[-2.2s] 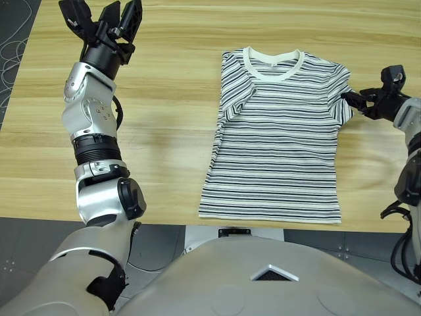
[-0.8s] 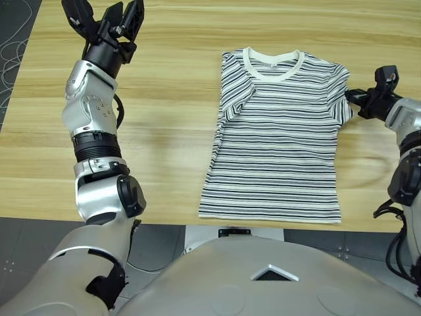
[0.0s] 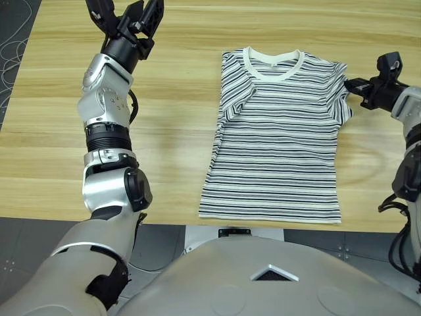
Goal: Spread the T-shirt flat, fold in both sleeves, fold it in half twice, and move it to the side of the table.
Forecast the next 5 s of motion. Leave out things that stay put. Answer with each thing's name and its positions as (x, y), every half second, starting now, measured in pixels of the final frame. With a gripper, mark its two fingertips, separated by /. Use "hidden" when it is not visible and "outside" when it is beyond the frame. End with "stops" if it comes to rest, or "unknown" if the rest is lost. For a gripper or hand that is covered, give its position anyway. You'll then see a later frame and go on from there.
left gripper: (161, 0)/(142, 1) (168, 0)/(149, 1) (170, 1)/(151, 5) (169, 5)/(151, 9) (169, 5)/(151, 9) (169, 3)/(151, 7) (166, 5)/(148, 9) (165, 6)/(147, 10) (164, 7)/(147, 11) (166, 6)/(148, 10) (169, 6)/(151, 10)
right gripper: (344, 83)/(345, 86) (334, 72)/(335, 76) (304, 83)/(306, 86) (277, 88)/(285, 85) (284, 53)/(296, 51) (311, 14)/(319, 21) (330, 58)/(318, 80) (333, 73)/(313, 101) (329, 74)/(309, 103) (334, 59)/(311, 91) (317, 72)/(297, 105)

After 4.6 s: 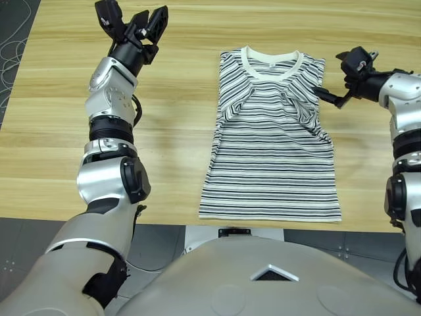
left gripper: (166, 6)/(148, 10) (170, 6)/(152, 10) (172, 6)/(146, 5) (176, 9)/(138, 0) (170, 117)/(168, 139) (187, 164)/(177, 178) (189, 176)/(178, 190) (201, 183)/(191, 198) (211, 190)/(201, 205) (215, 193)/(206, 205) (215, 192)/(208, 200)
right gripper: (335, 56)/(312, 89) (312, 76)/(293, 109) (330, 49)/(302, 84) (368, 0)/(325, 36) (343, 99)/(347, 122) (327, 161)/(334, 163) (320, 179)/(328, 180) (323, 187)/(331, 189) (322, 192)/(331, 195) (320, 192)/(327, 195) (316, 192)/(322, 195)

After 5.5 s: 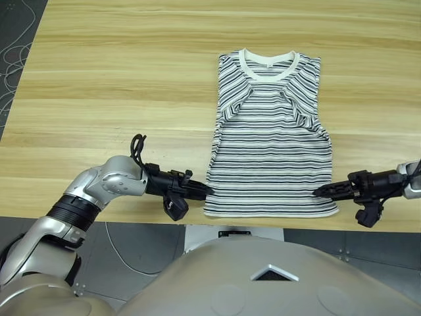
striped T-shirt: (270, 137) (269, 134) (266, 133) (263, 133) (260, 143) (257, 154) (254, 139) (251, 127) (248, 118) (246, 112) (246, 111)
left gripper: (214, 192)/(210, 196) (213, 188)/(209, 192) (214, 189)/(210, 193) (215, 190)/(212, 195) (210, 203)/(206, 208) (201, 211)/(197, 215) (196, 164)/(193, 169) (192, 122)/(190, 127) (190, 87)/(189, 92) (184, 80)/(183, 84) (175, 92)/(172, 97)
right gripper: (312, 192)/(317, 195) (312, 180)/(316, 182) (308, 171)/(312, 175) (304, 163)/(308, 168) (307, 171)/(311, 178) (313, 178)/(317, 185) (307, 137)/(310, 144) (302, 107)/(304, 115) (300, 95)/(301, 101) (300, 84)/(300, 90) (292, 74)/(293, 79)

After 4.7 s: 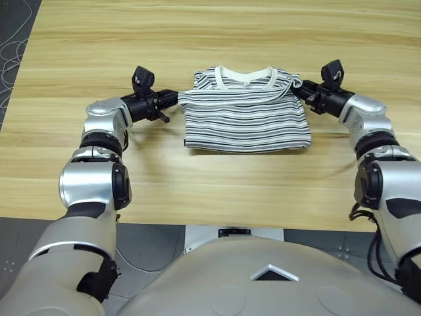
striped T-shirt: (246, 112) (246, 110) (246, 110) (246, 110) (247, 110) (249, 111) (249, 112) (248, 114) (249, 118) (248, 120) (251, 123)
left gripper: (181, 94)/(180, 98) (170, 90)/(166, 95) (199, 77)/(195, 77) (228, 63)/(223, 59) (232, 76)/(227, 73) (236, 88)/(232, 86) (229, 85)/(224, 85) (210, 63)/(205, 65) (228, 68)/(222, 65) (212, 94)/(208, 91) (221, 100)/(216, 95)
right gripper: (292, 84)/(291, 89) (293, 66)/(293, 72) (287, 61)/(276, 74) (282, 56)/(259, 76) (275, 68)/(256, 88) (269, 79)/(254, 101) (264, 87)/(251, 110) (263, 90)/(251, 112) (287, 57)/(266, 82) (279, 100)/(268, 123) (269, 80)/(262, 105)

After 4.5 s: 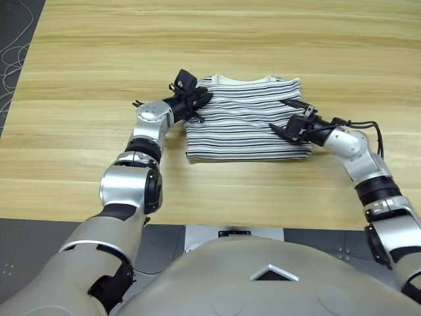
striped T-shirt: (248, 120) (251, 123) (254, 126) (257, 128) (257, 128) (257, 128) (257, 128) (259, 129) (260, 130) stops
left gripper: (212, 94)/(208, 91) (221, 100)/(216, 95) (229, 106)/(224, 99) (237, 113)/(232, 103) (244, 103)/(239, 94) (172, 116)/(172, 124) (192, 147)/(190, 153) (214, 151)/(211, 161) (232, 156)/(228, 169) (238, 158)/(234, 166) (241, 160)/(237, 163)
right gripper: (279, 100)/(268, 123) (269, 80)/(262, 105) (260, 60)/(257, 87) (251, 39)/(251, 69) (262, 77)/(256, 105) (331, 124)/(332, 138) (307, 163)/(313, 169) (292, 156)/(300, 163) (278, 149)/(288, 158) (279, 153)/(288, 159) (285, 157)/(291, 161)

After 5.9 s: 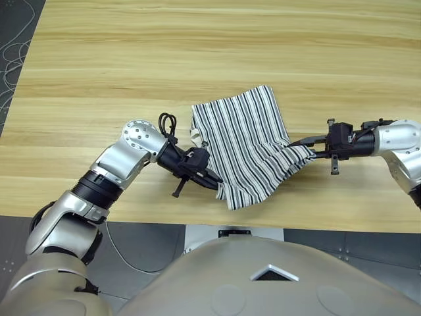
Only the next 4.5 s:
striped T-shirt: (245, 145) (244, 139) (243, 132) (238, 126) (234, 117) (231, 108) (230, 102) (229, 96) (227, 87) (224, 82)
left gripper: (223, 182)/(220, 188) (221, 160)/(219, 166) (219, 138)/(217, 144) (204, 128)/(202, 134) (198, 120)/(197, 125) (193, 108)/(193, 112) (188, 97)/(188, 101) (185, 93)/(185, 97) (176, 84)/(175, 88) (177, 84)/(176, 88)
right gripper: (288, 145)/(295, 156) (284, 133)/(287, 143) (279, 122)/(279, 129) (270, 104)/(269, 110) (264, 100)/(263, 105) (261, 96)/(262, 100) (262, 86)/(265, 89) (262, 81)/(265, 83) (266, 81)/(268, 84) (259, 78)/(260, 82)

